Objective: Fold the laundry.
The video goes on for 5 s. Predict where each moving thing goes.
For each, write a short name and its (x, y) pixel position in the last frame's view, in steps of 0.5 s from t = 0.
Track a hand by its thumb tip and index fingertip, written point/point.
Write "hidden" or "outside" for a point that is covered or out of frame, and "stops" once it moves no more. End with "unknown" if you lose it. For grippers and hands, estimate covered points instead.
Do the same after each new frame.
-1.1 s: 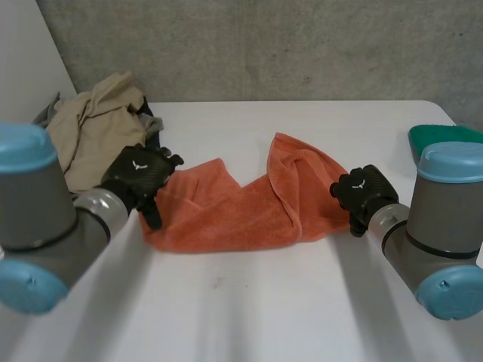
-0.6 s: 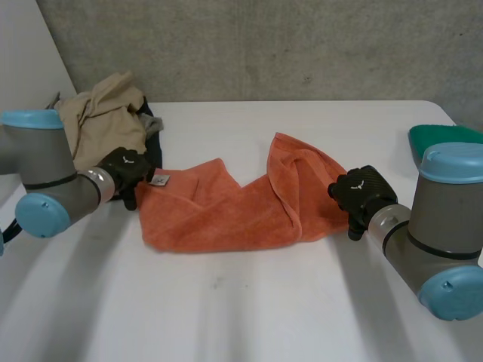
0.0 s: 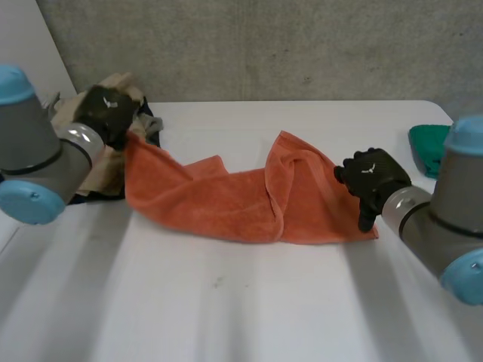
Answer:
orange towel: (249, 198) (209, 173) (165, 141) (158, 148) (176, 131) (216, 98) (210, 89) (204, 79) (218, 121) (232, 164) (240, 184)
left robot hand: (121, 146)/(134, 128) (109, 71)/(127, 43) (76, 8)/(94, 0) (87, 23)/(102, 1) (78, 34)/(89, 11) (79, 42)/(89, 18) (80, 26)/(91, 9) (82, 11)/(94, 0) (93, 77)/(105, 60) (104, 143)/(116, 120) (104, 177)/(116, 151)
right robot hand: (365, 228)/(338, 176) (283, 174)/(245, 131) (298, 83)/(285, 57) (238, 230)/(207, 182) (256, 180)/(239, 147) (320, 103)/(300, 67) (317, 75)/(301, 41) (315, 47)/(303, 15) (312, 113)/(296, 75) (309, 180)/(289, 136) (317, 210)/(294, 166)

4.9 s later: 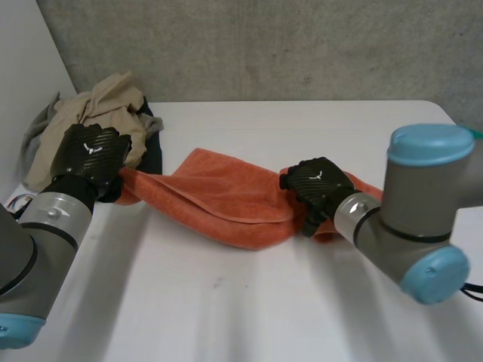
orange towel: (243, 198) (229, 131) (215, 64) (223, 185) (232, 187) (234, 188) (235, 190) (232, 189) (220, 199) (221, 198) (242, 207)
left robot hand: (113, 196)/(125, 167) (67, 99)/(78, 84) (21, 2)/(30, 0) (110, 229)/(123, 202) (99, 219)/(111, 190) (91, 213)/(101, 187) (91, 204)/(101, 179) (92, 207)/(103, 181) (79, 259)/(100, 204) (94, 265)/(112, 229) (88, 267)/(104, 245)
right robot hand: (307, 233)/(283, 184) (356, 119)/(340, 92) (405, 5)/(396, 0) (381, 211)/(365, 190) (387, 240)/(361, 197) (381, 242)/(360, 198) (387, 255)/(364, 210) (377, 223)/(361, 201) (406, 218)/(395, 201) (406, 219)/(395, 202) (431, 236)/(417, 218)

